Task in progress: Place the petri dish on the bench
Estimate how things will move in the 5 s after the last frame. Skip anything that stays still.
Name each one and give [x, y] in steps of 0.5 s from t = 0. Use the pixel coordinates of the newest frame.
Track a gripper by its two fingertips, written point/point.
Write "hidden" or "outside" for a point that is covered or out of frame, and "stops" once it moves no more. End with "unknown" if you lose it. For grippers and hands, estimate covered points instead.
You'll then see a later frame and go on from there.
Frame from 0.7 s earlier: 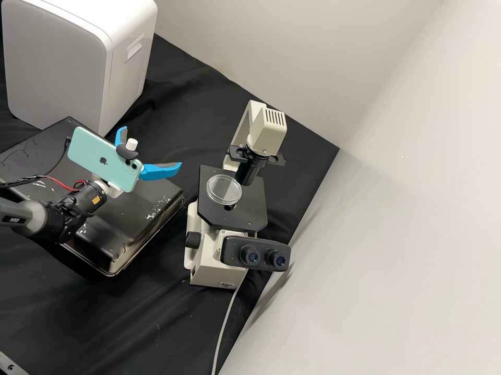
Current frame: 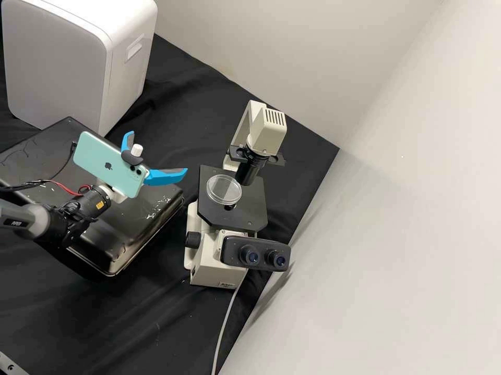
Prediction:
gripper with blue fingers: [133, 131]/[187, 169] [150, 140]/[200, 180] [166, 150]/[214, 192] [181, 158]/[227, 201] [192, 161]/[236, 204] [202, 164]/[244, 208] [209, 163]/[251, 206] [209, 160]/[252, 201] [207, 157]/[250, 198] [210, 157]/[247, 193] [214, 159]/[244, 188]

